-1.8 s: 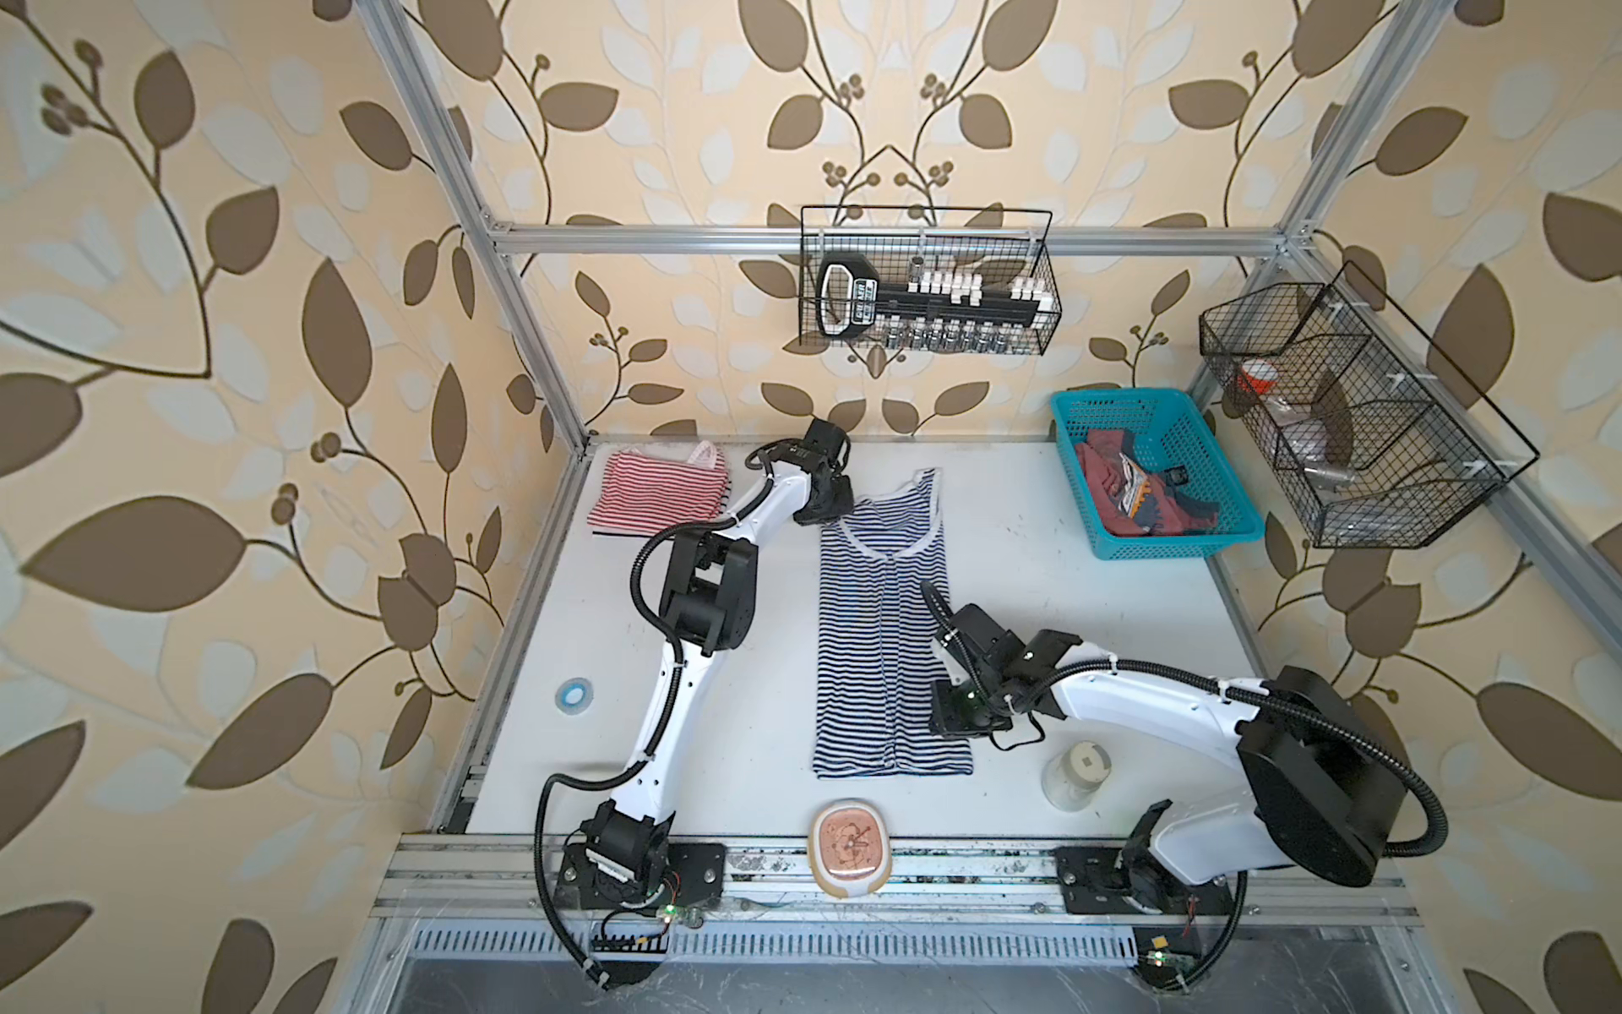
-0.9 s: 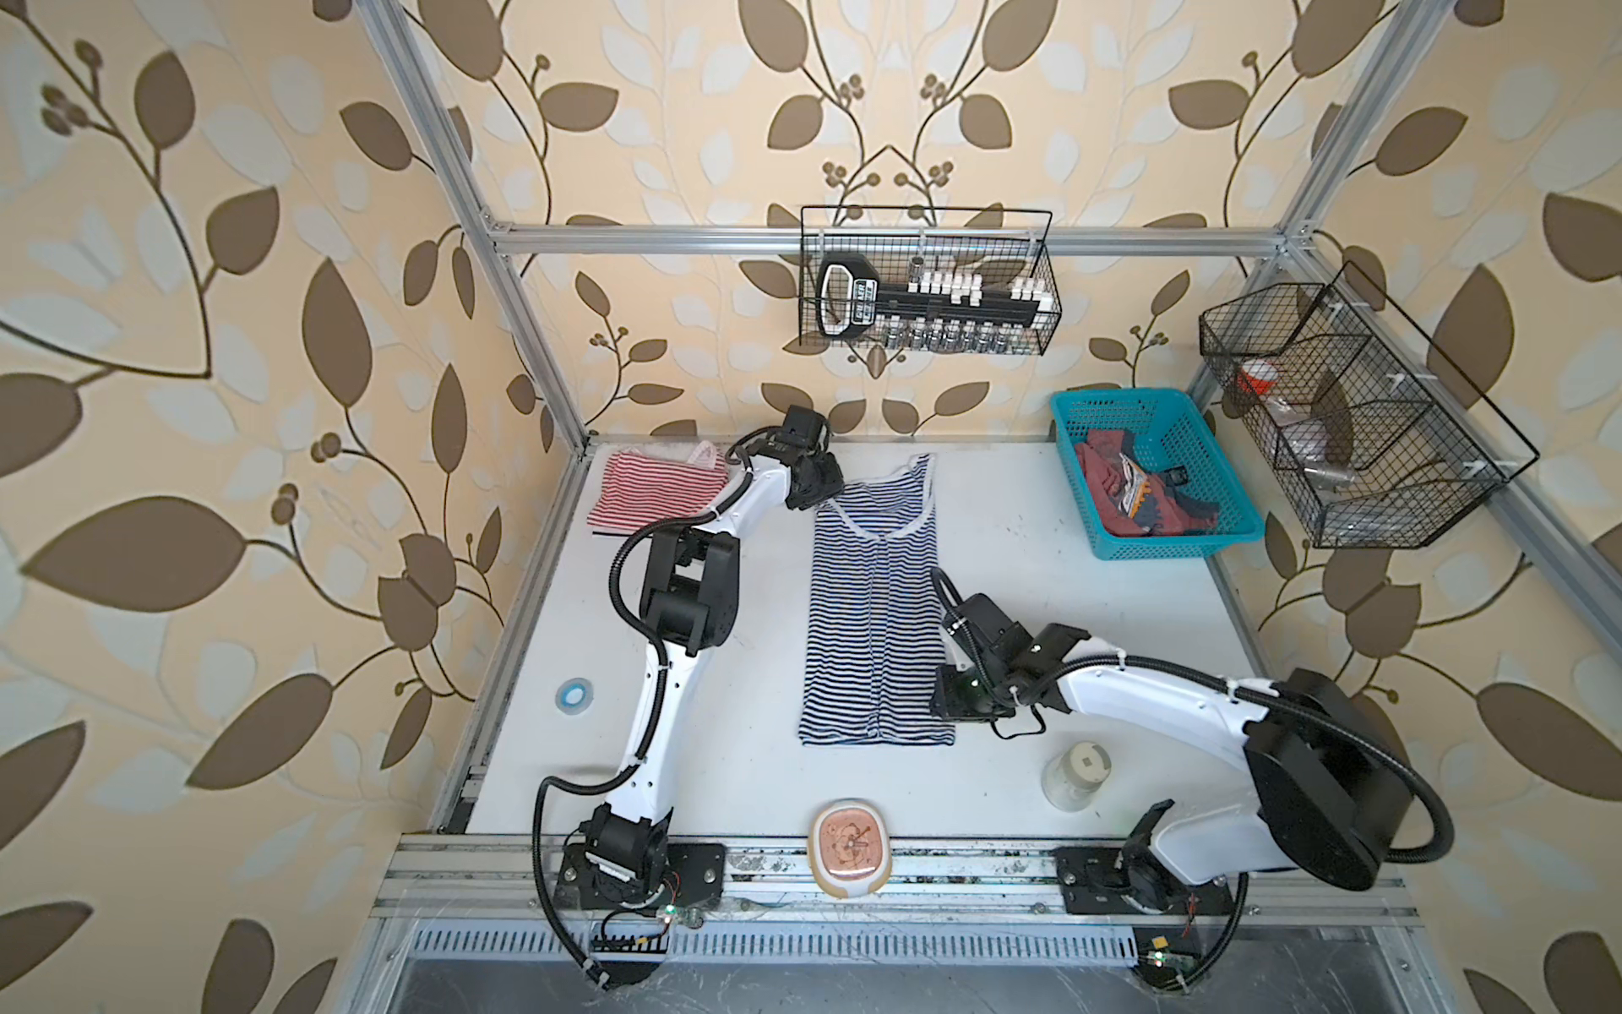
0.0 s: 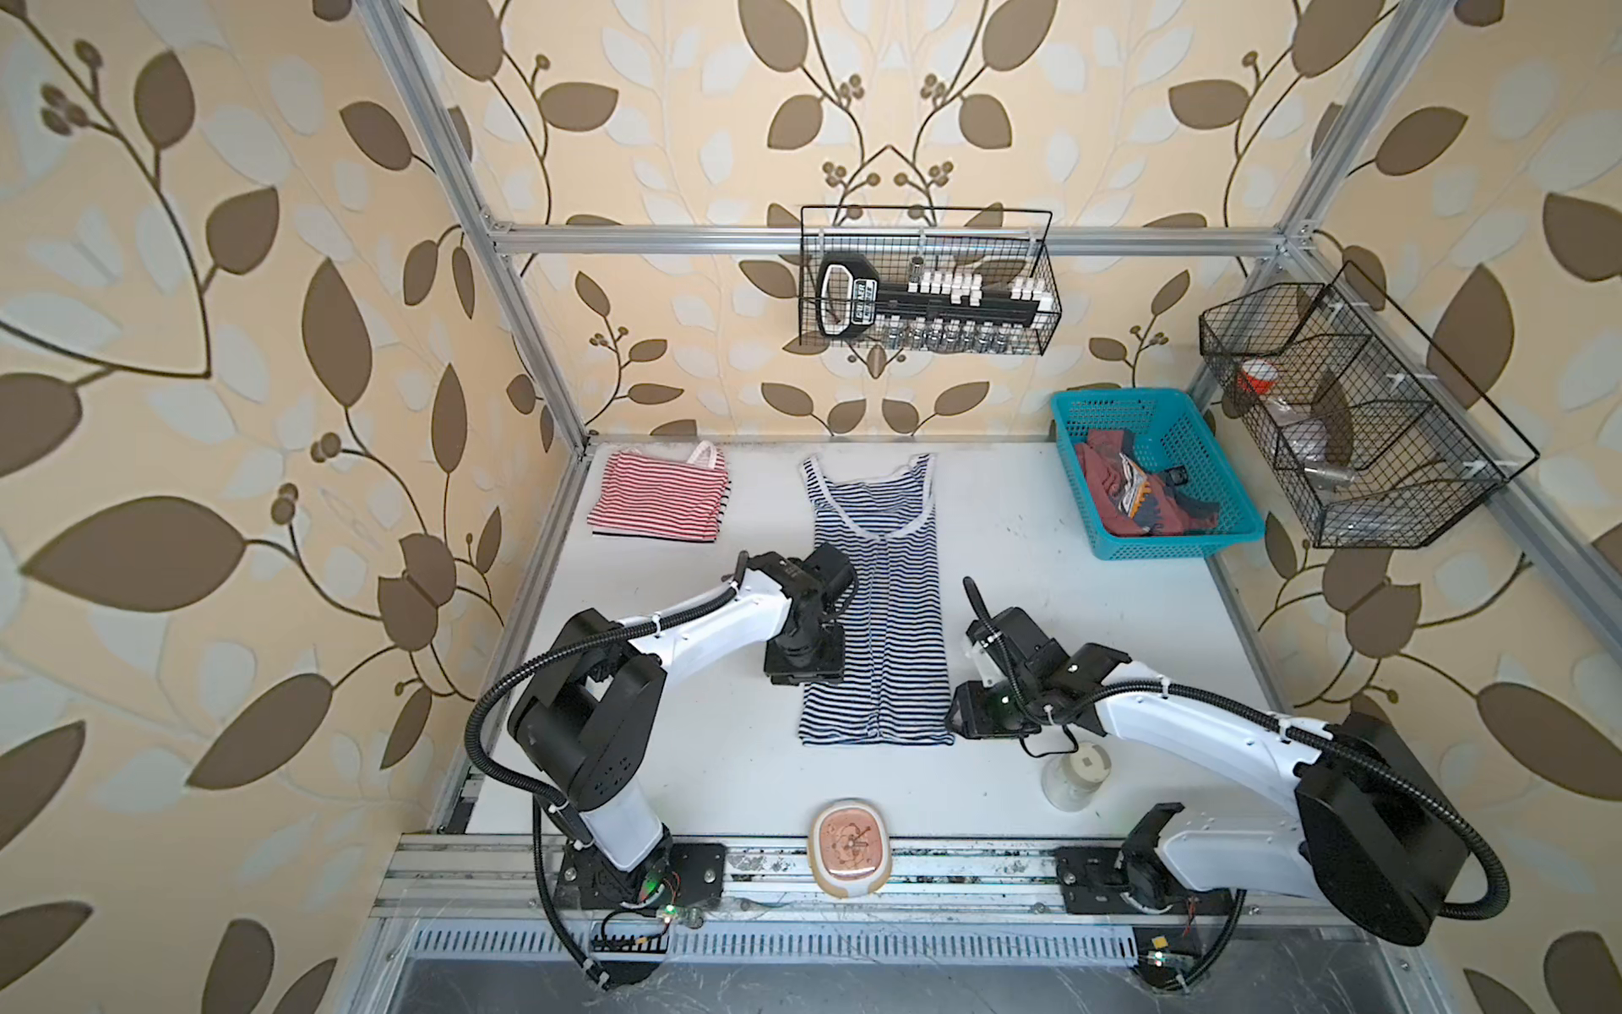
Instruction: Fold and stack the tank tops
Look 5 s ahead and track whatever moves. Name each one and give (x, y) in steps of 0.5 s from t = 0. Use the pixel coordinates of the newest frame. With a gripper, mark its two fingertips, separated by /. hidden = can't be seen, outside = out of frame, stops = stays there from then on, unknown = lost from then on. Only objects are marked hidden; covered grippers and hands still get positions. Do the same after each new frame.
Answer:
navy and white striped tank top: (874, 611) (874, 611) (874, 611) (874, 611) (878, 619) (881, 606) (881, 590) (878, 576) (875, 566) stops
robot's left gripper: (800, 677)/(834, 676) (782, 717)/(817, 713) (793, 727)/(825, 720) (806, 732)/(823, 728) (813, 739)/(814, 739) (813, 723)/(813, 722) (814, 653)/(814, 653) (817, 601)/(817, 601) (820, 578)/(820, 577) (823, 566)/(824, 566) (824, 557)/(824, 556)
robot's right gripper: (947, 725)/(973, 724) (940, 735)/(966, 735) (940, 734)/(961, 734) (942, 732)/(954, 733) (946, 742)/(947, 742) (952, 728)/(953, 728) (950, 663)/(951, 663) (945, 609)/(946, 609) (938, 588)/(939, 589) (934, 578)/(934, 578) (933, 571)/(933, 571)

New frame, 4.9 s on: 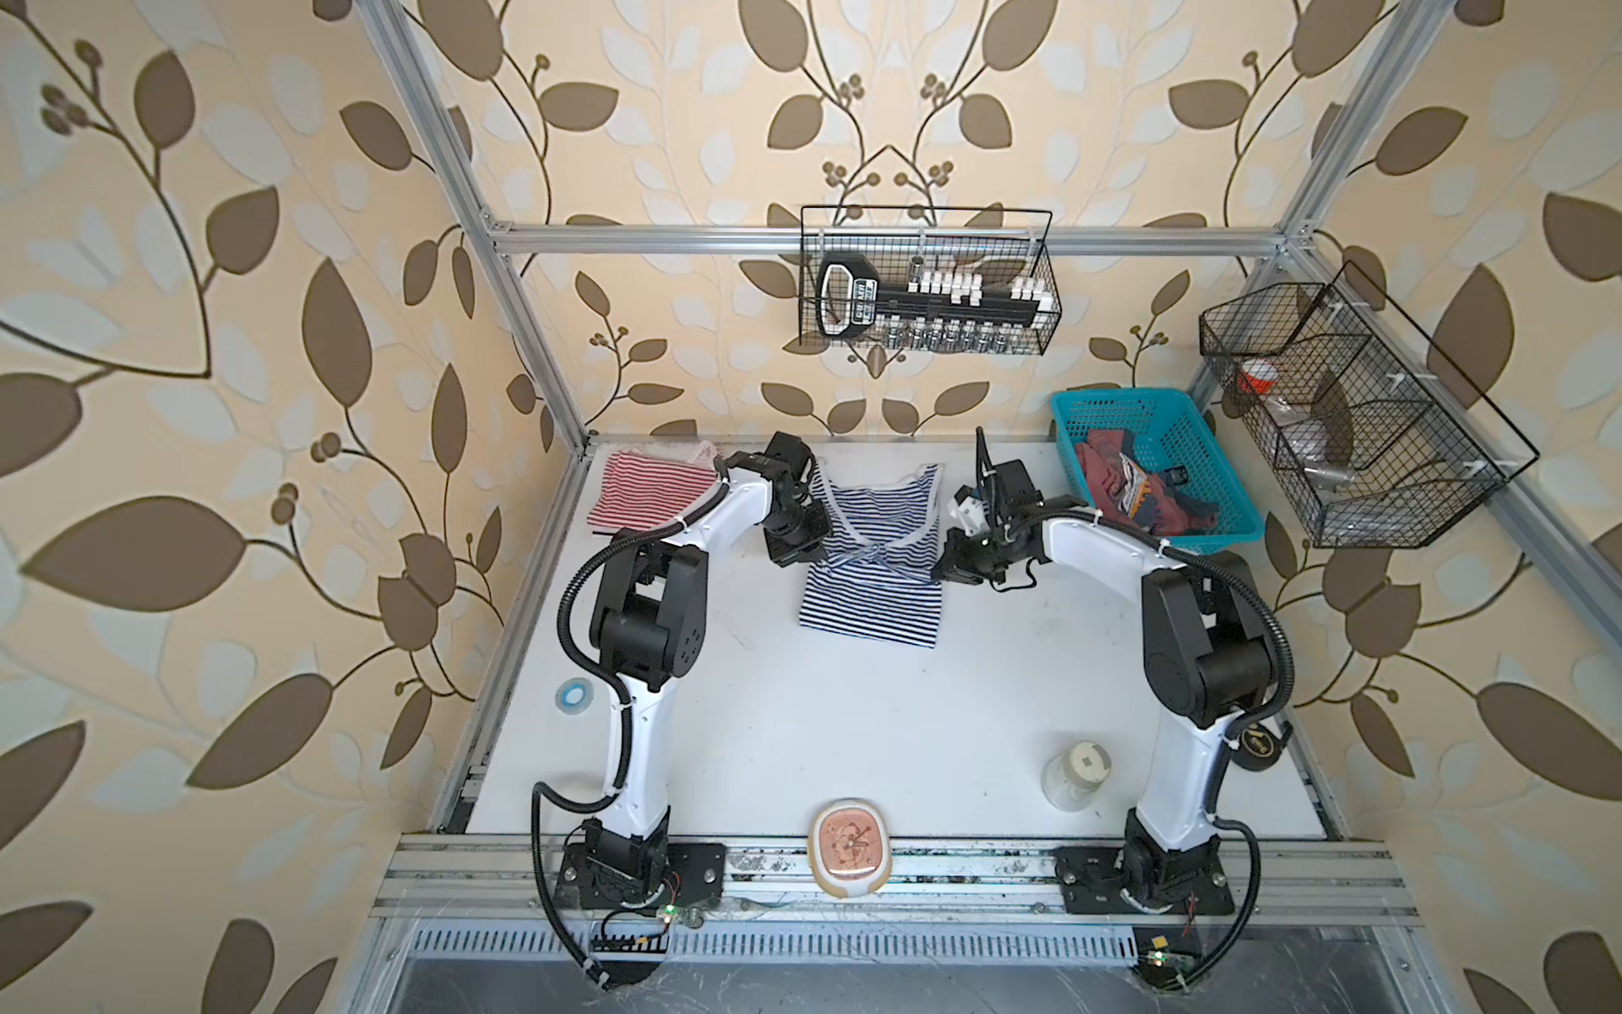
navy and white striped tank top: (872, 560) (872, 560) (872, 560) (872, 560) (872, 560) (872, 560) (872, 560) (872, 560) (872, 560) (876, 572) (883, 622)
robot's left gripper: (824, 556)/(824, 556) (812, 563)/(832, 553) (815, 559)/(836, 546) (812, 536)/(831, 520) (786, 534)/(806, 517) (766, 595)/(793, 582) (782, 617)/(810, 604) (788, 623)/(813, 610) (800, 625)/(822, 613) (818, 636)/(819, 635) (824, 693)/(825, 693)
robot's right gripper: (933, 574)/(934, 574) (928, 575)/(936, 578) (924, 571)/(936, 576) (927, 551)/(939, 557) (945, 556)/(959, 563) (933, 636)/(953, 642) (923, 646)/(944, 652) (919, 638)/(935, 643) (920, 637)/(933, 642) (930, 647)/(931, 647) (944, 697)/(945, 697)

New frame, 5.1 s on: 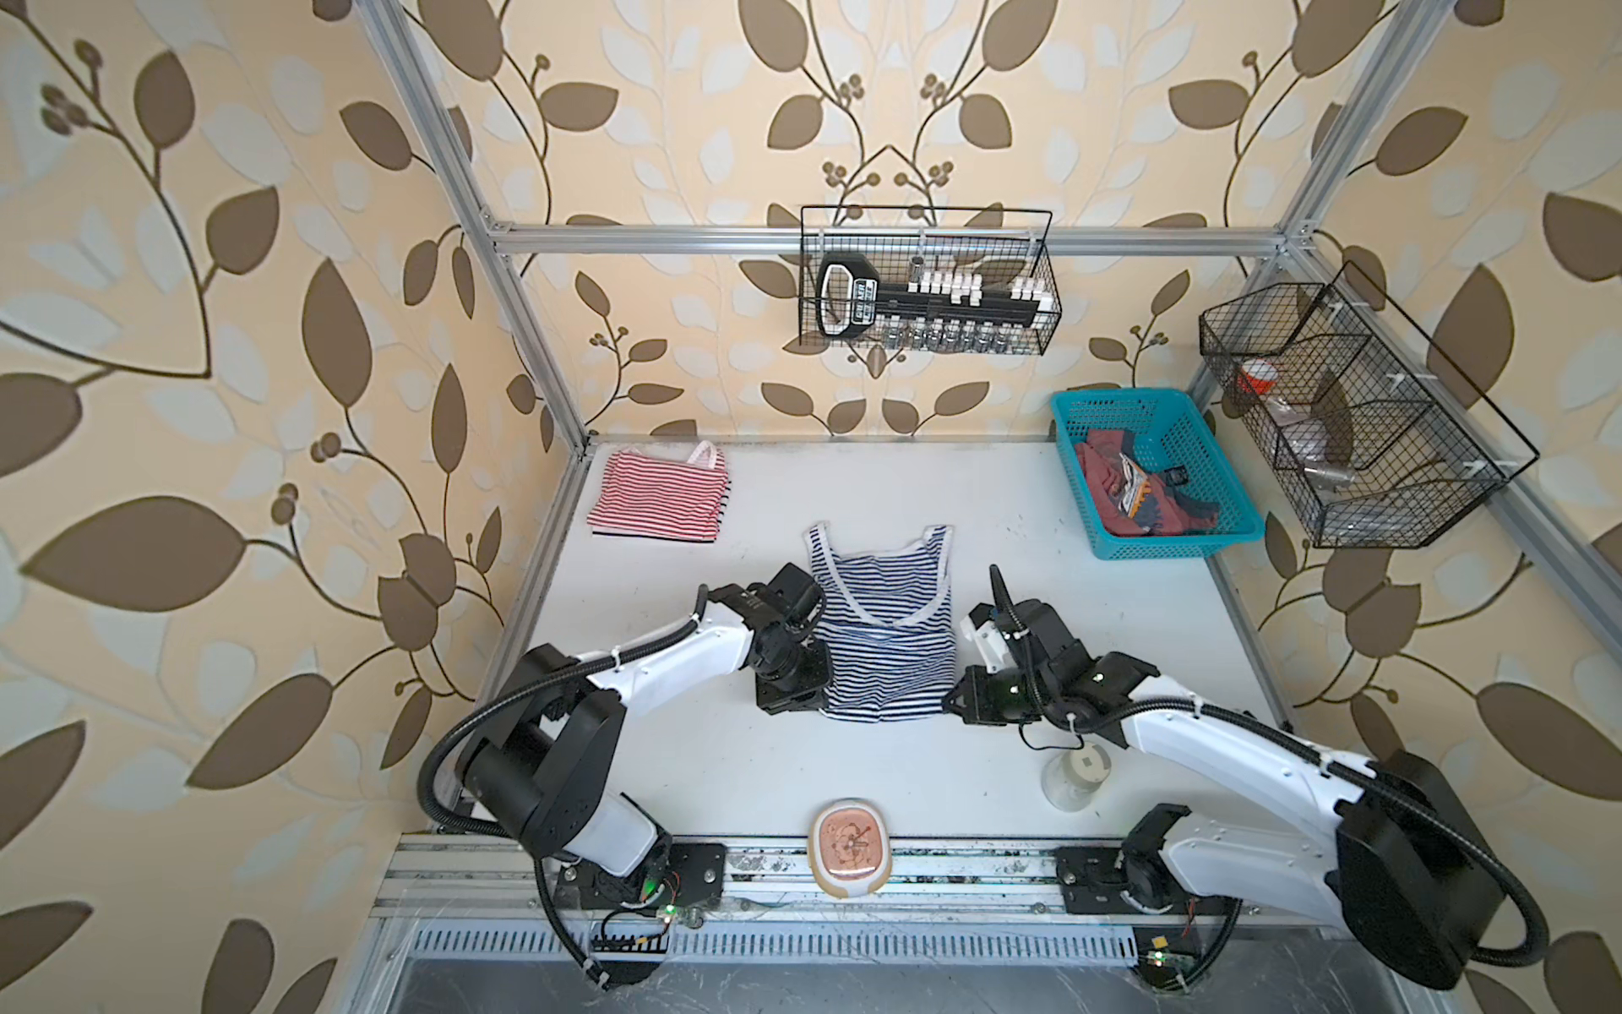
navy and white striped tank top: (884, 634) (883, 627) (882, 620) (880, 614) (877, 608) (877, 600) stops
robot's left gripper: (823, 703)/(824, 702) (821, 691)/(823, 691) (828, 631)/(829, 630) (826, 590)/(828, 589) (825, 574)/(828, 572) (809, 556)/(824, 546) (812, 536)/(817, 532) (848, 567)/(849, 567) (844, 550)/(844, 549) (828, 539)/(829, 538) (764, 525)/(801, 509)
robot's right gripper: (944, 704)/(945, 704) (953, 701)/(954, 701) (955, 640)/(956, 640) (948, 600)/(949, 600) (945, 587)/(945, 587) (941, 562)/(951, 570) (941, 539)/(946, 541) (915, 599)/(916, 599) (918, 575)/(919, 576) (917, 565)/(920, 570) (928, 551)/(937, 559)

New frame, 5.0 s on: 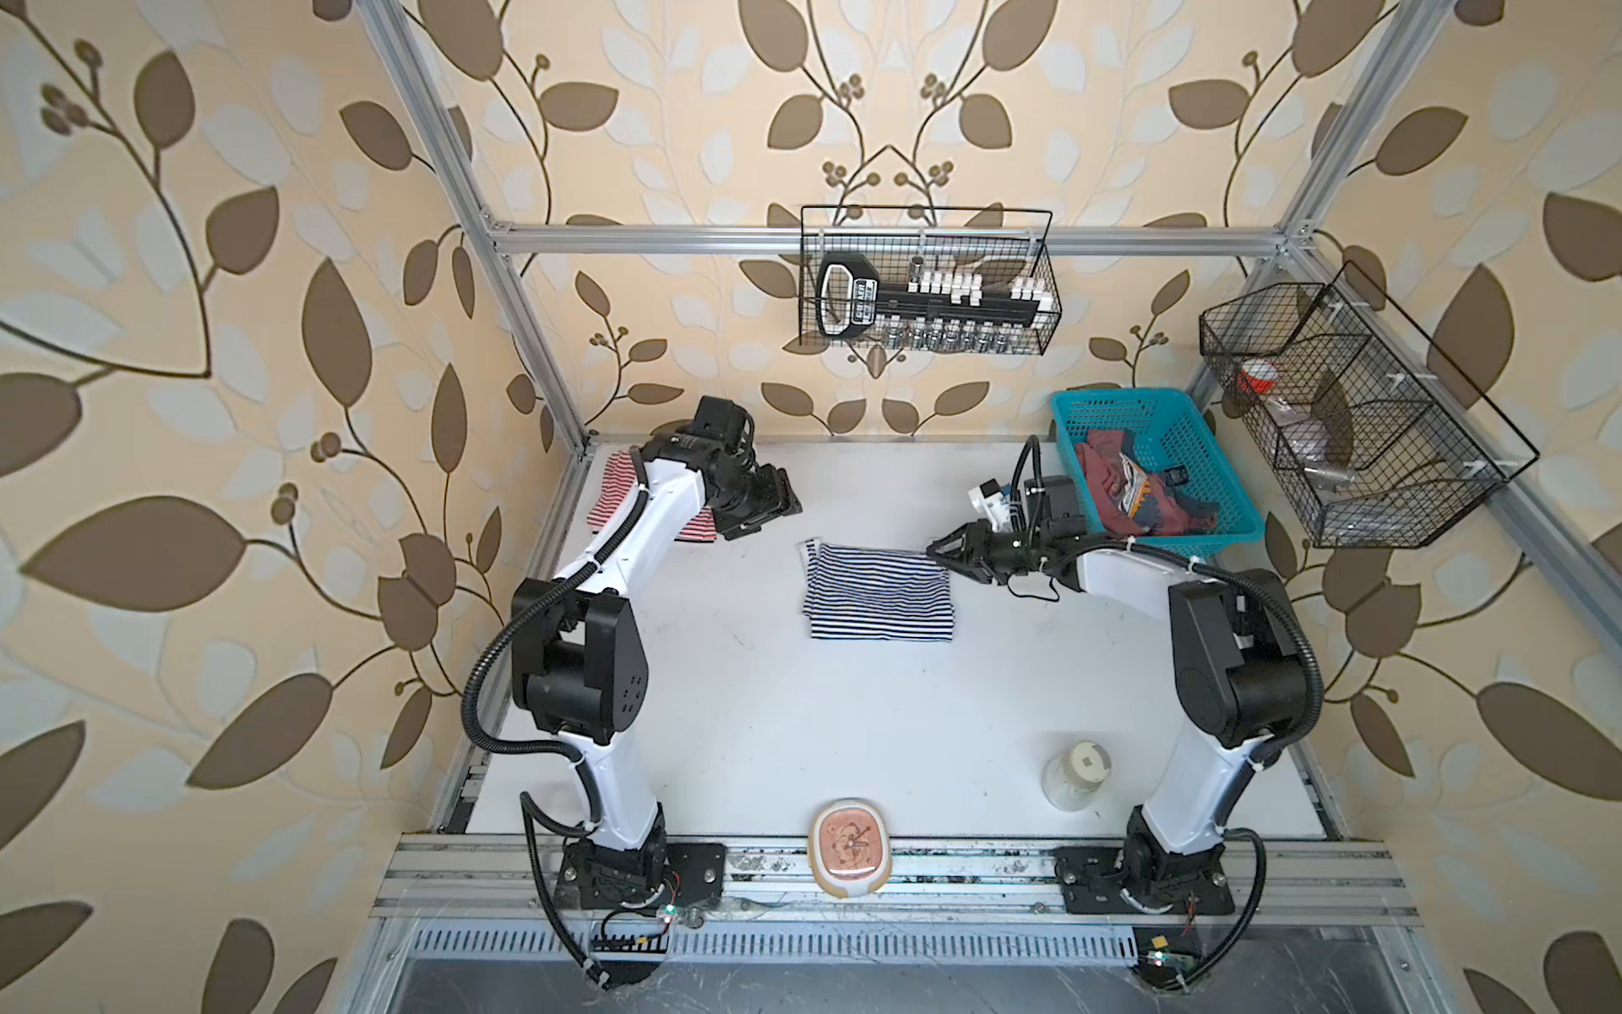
navy and white striped tank top: (879, 593) (879, 593) (882, 592) (895, 588) (897, 586) (867, 570) (823, 542) (781, 515) (744, 505) (707, 499) (692, 494)
robot's left gripper: (764, 526)/(801, 509) (777, 596)/(816, 578) (807, 601)/(845, 583) (836, 596)/(866, 583) (853, 592)/(854, 591) (820, 570)/(821, 570) (777, 507)/(779, 507) (748, 481)/(749, 481) (719, 454)/(721, 454) (686, 459)/(688, 459) (670, 451)/(672, 451)
robot's right gripper: (928, 551)/(937, 559) (953, 595)/(967, 605) (959, 601)/(974, 612) (947, 595)/(961, 607) (941, 593)/(955, 604) (989, 590)/(1005, 603) (998, 603)/(1015, 617) stops

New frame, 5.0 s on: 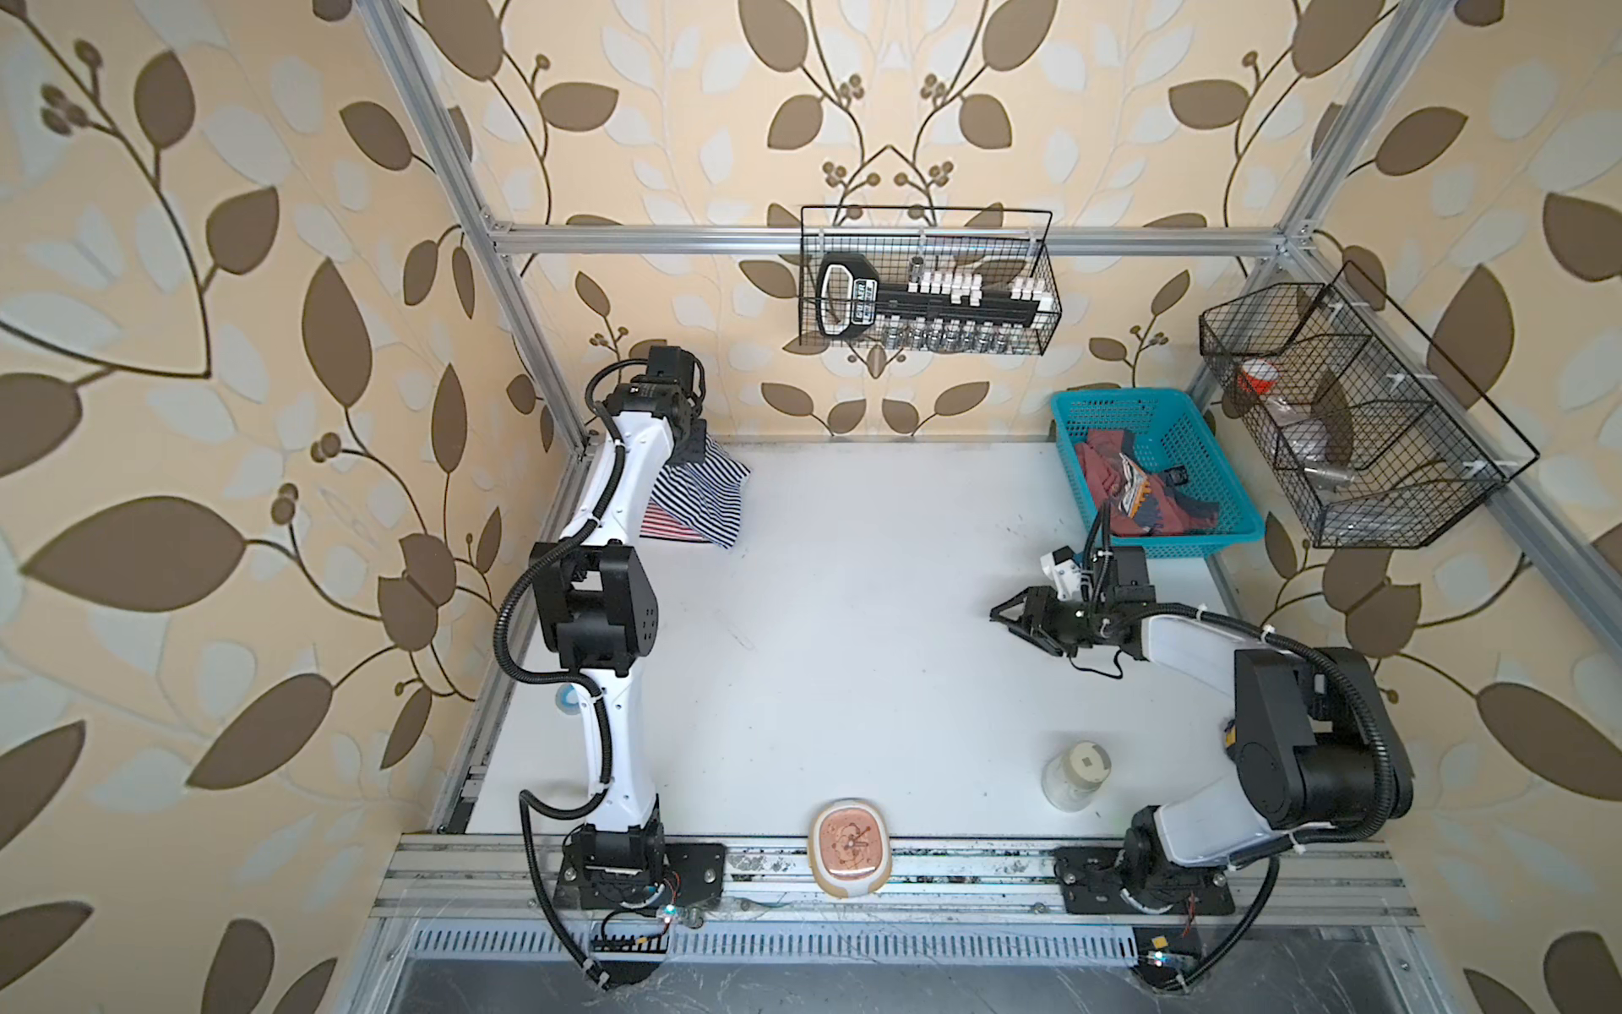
dusty red tank top with grey trim: (1140, 489) (1140, 489) (1140, 489) (1140, 489) (1140, 489) (1140, 489) (1140, 489) (1140, 489) (1140, 489) (1141, 476) (1143, 454)
robot's left gripper: (670, 451)/(672, 451) (656, 451)/(657, 451) (641, 459)/(642, 459) (631, 483)/(633, 483) (593, 489)/(637, 479) (565, 448)/(610, 428) (698, 435)/(737, 412) (746, 482)/(791, 467) (742, 501)/(788, 487) stops
robot's right gripper: (992, 614)/(1009, 627) (990, 616)/(1007, 629) (983, 623)/(1000, 636) (972, 639)/(992, 651) (968, 636)/(988, 648) (1018, 588)/(1039, 601) (1112, 501)/(1139, 512) (1107, 503)/(1136, 516) (1109, 520)/(1115, 522) (1140, 470)/(1141, 471) (1167, 365)/(1169, 365)

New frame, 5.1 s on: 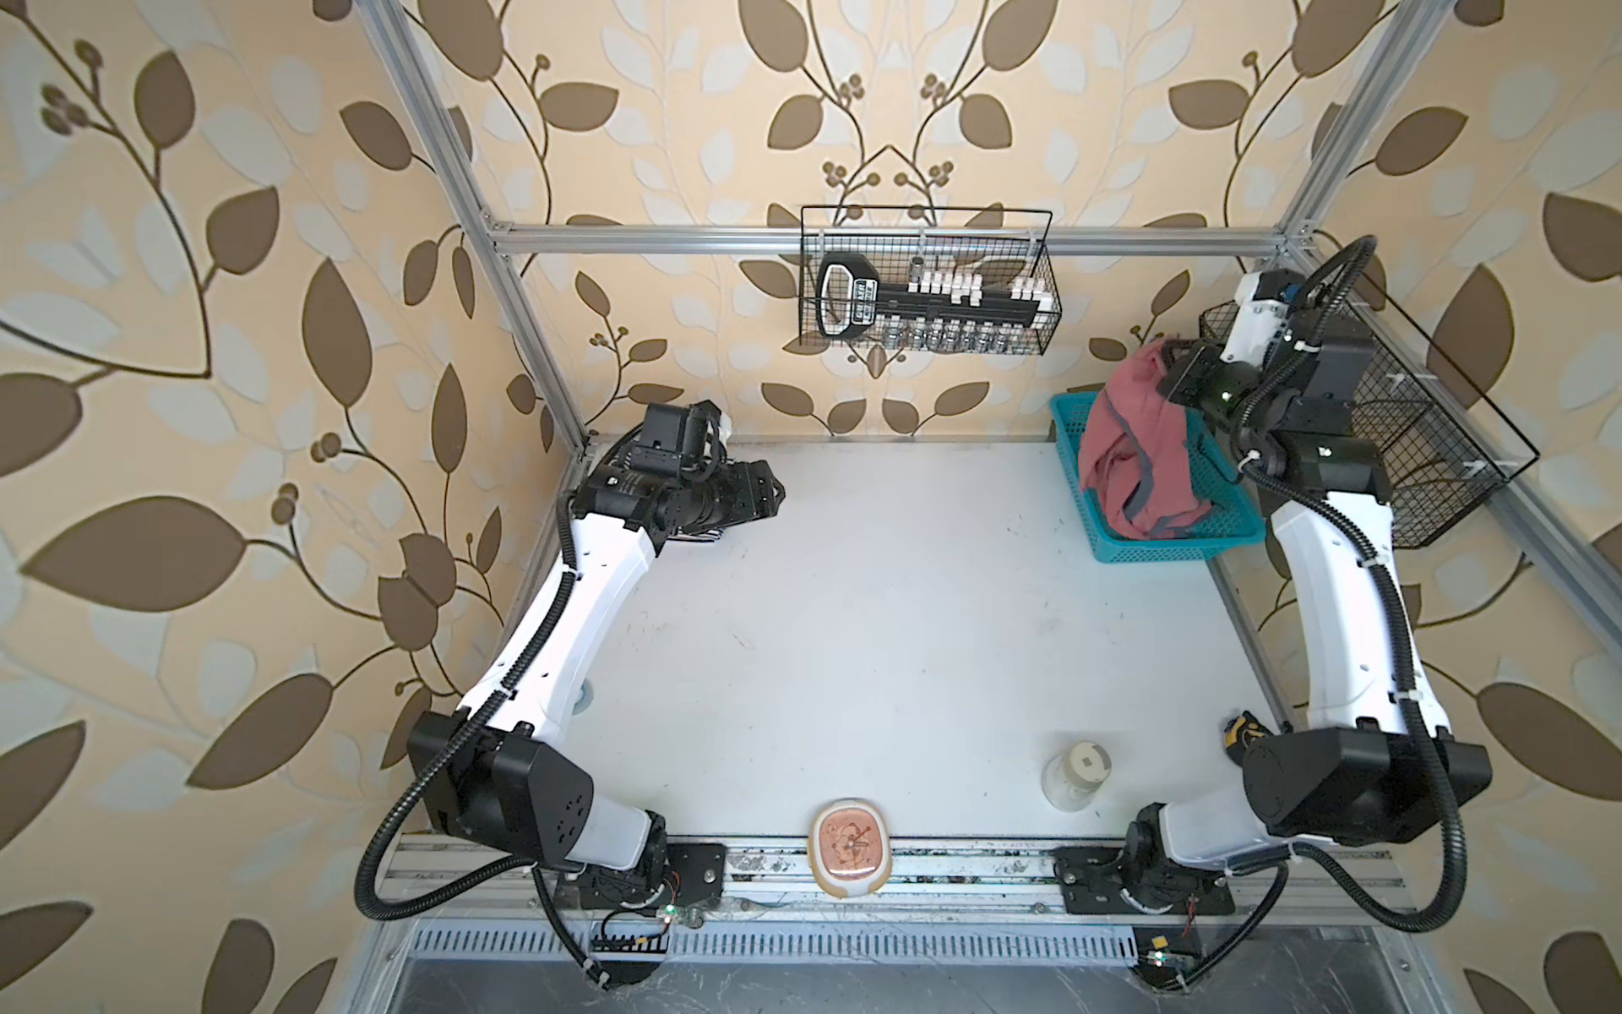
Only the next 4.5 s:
dusty red tank top with grey trim: (1143, 451) (1049, 411) (938, 583) (925, 582) (913, 581) stops
robot's left gripper: (735, 505)/(783, 492) (729, 501)/(777, 490) (734, 508)/(780, 496) (807, 553)/(840, 550) (793, 582)/(830, 582) (797, 588)/(832, 589) (801, 593)/(823, 593) (808, 587)/(809, 587) stops
robot's right gripper: (1169, 344)/(1170, 344) (1136, 252)/(1137, 252) (944, 447)/(949, 452) (922, 501)/(940, 508) (931, 686)/(954, 687) (914, 679)/(939, 684) (910, 674)/(923, 677) (928, 681)/(929, 681) (916, 683)/(944, 684) (926, 682)/(927, 682)

